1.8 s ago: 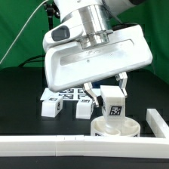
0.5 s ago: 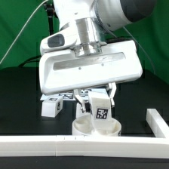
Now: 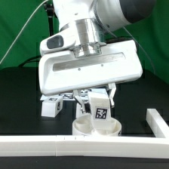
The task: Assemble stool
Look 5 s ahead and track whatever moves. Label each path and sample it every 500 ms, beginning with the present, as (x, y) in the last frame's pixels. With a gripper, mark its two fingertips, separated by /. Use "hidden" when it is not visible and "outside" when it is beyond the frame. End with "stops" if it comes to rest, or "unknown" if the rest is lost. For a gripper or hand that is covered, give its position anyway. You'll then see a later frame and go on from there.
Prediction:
gripper: (89, 112)/(105, 109) (90, 113)/(107, 109) (81, 105)/(114, 98) (81, 90)/(115, 82) (81, 91)/(114, 83) (68, 80)/(102, 74) (69, 81)/(103, 74) (77, 68)/(111, 58) (86, 69)/(118, 60) (93, 69)/(122, 60) (103, 78)/(123, 67)

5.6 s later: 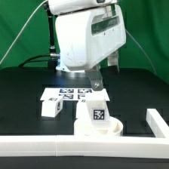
gripper: (100, 87)/(112, 76) (101, 89)/(111, 78) (108, 96)/(112, 83) (106, 101)/(105, 91) (102, 104)/(102, 94) (107, 102)/(109, 93) (105, 103)/(110, 93) (98, 107)/(110, 96) (99, 106)/(108, 99) (101, 105)/(107, 100) (100, 105)/(107, 100)

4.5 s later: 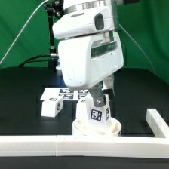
white stool leg: (98, 113) (98, 113) (100, 113) (105, 112) (115, 112) (135, 111) (143, 111) (147, 111) (149, 112) stops
round white stool seat: (97, 129) (98, 129) (100, 129) (111, 130) (126, 129) (134, 128) (133, 127) (133, 128) stops
gripper: (101, 105)/(107, 100) (100, 105)/(107, 100) (101, 104)/(109, 100) (99, 104)/(110, 100) (108, 105)/(125, 101) (127, 104)/(146, 100) (132, 102)/(150, 98) (126, 104)/(160, 97) (126, 95)/(163, 87) (130, 87)/(167, 78) (148, 82)/outside

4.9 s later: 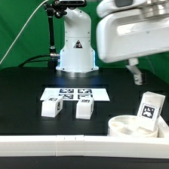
gripper: (142, 84)/outside (149, 84)/outside (149, 85)/outside (149, 89)/outside (160, 90)/(167, 78) outside/(159, 81) outside/(148, 84) outside/(138, 86) (167, 102)/(132, 97) (167, 107)/(133, 101) (158, 107)/(140, 103)

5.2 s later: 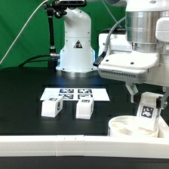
white stool leg: (149, 112) (149, 112) (143, 113) (140, 113) (137, 113) (135, 113) (135, 112) (134, 112) (132, 111) (132, 111) (134, 113)
round white stool seat: (133, 129) (133, 129) (127, 128) (129, 128) (131, 127) (132, 126) (132, 125) (132, 125) (132, 126) stops
gripper: (157, 107)/(140, 103) (156, 107)/(139, 103) (143, 109)/(135, 102) (140, 109)/(137, 101) (124, 109)/(131, 100) (122, 109)/(133, 101) (121, 105)/(137, 100) (120, 105)/(138, 102) (116, 104)/(133, 102) (135, 102)/(148, 102) (139, 101)/(149, 101)

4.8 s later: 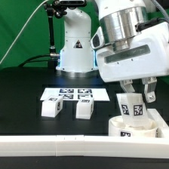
white stool leg: (133, 111) (136, 115) stops
gripper: (136, 101)/(147, 101) (141, 101)/(150, 101) (137, 97)/(156, 98) (140, 86)/(165, 86) (138, 85)/outside (138, 87)/outside (143, 89)/(162, 80) (149, 91)/(152, 83) (151, 92)/(143, 84) (155, 101)/(142, 91) (153, 105)/(139, 94)

